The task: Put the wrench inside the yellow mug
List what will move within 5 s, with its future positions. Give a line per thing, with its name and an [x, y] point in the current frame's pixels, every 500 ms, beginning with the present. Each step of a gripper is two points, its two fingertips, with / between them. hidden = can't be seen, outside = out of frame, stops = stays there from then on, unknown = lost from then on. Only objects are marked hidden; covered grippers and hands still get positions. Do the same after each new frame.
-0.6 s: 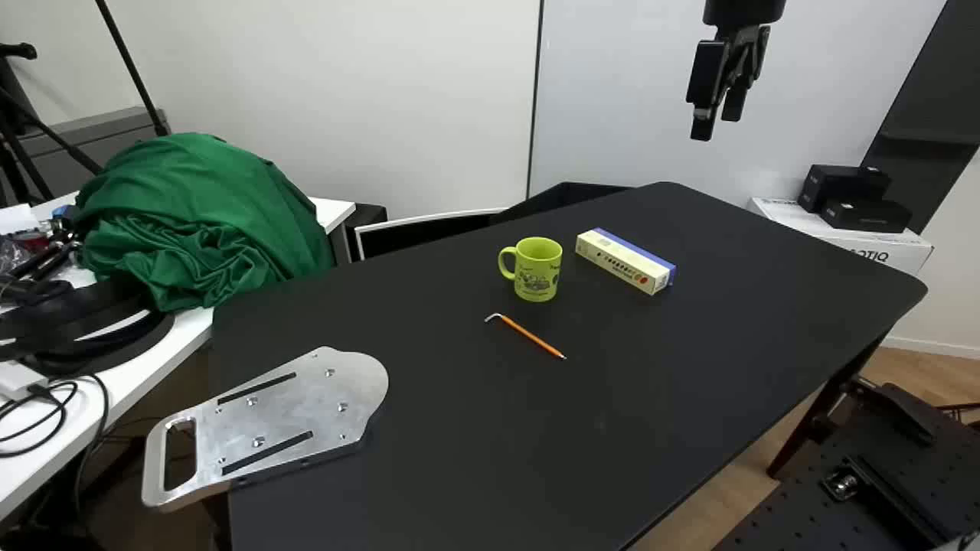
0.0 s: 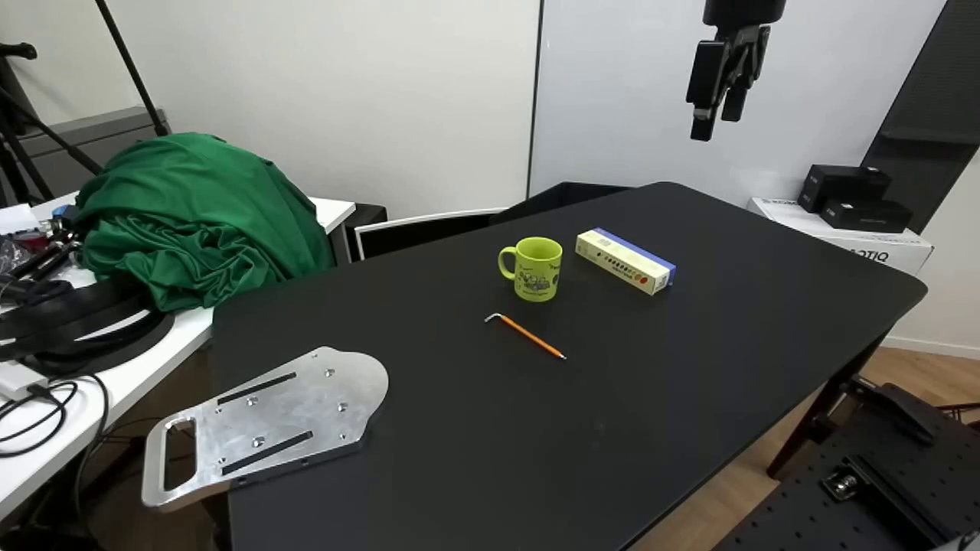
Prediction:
gripper: [728, 119]/[701, 137] [656, 157]/[629, 180] [587, 252]/[550, 278] [575, 301]/[534, 321] [578, 316]/[538, 336] [578, 323]/[538, 343] [582, 333]/[543, 354] [582, 334]/[544, 356] [577, 334]/[538, 355] [567, 343]/[544, 355] [567, 344]/[560, 347]

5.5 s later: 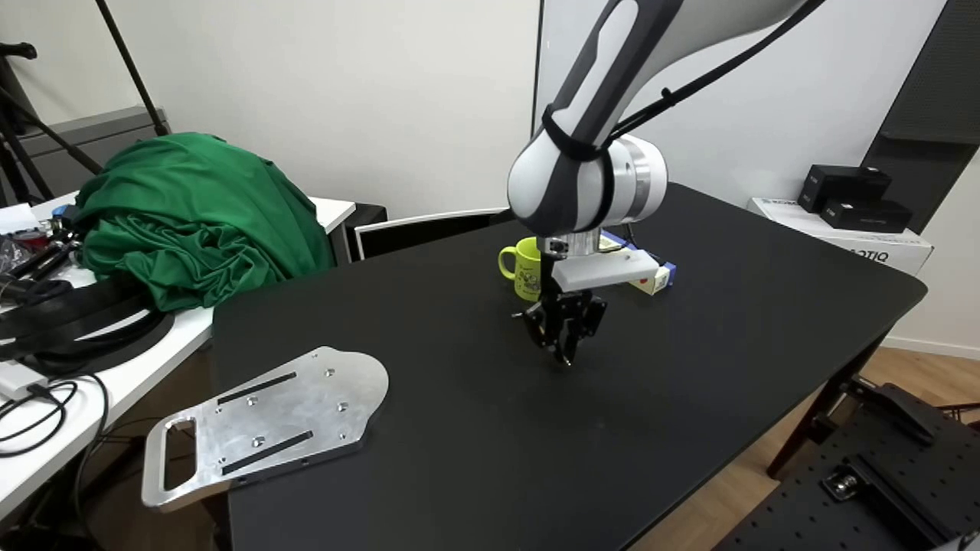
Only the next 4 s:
orange hex wrench: [545, 338] [533, 306] [520, 273] [512, 243] [516, 231] [525, 229] [539, 238] [535, 258] [534, 265]
gripper: [568, 359]/[559, 361] [544, 331]/[535, 331] [527, 294]/[518, 290] [512, 258]/[504, 253] [515, 235]/[507, 229] [522, 230]/[515, 224] [536, 237]/[530, 231] [541, 242]/[534, 236] [547, 249]/[523, 226]

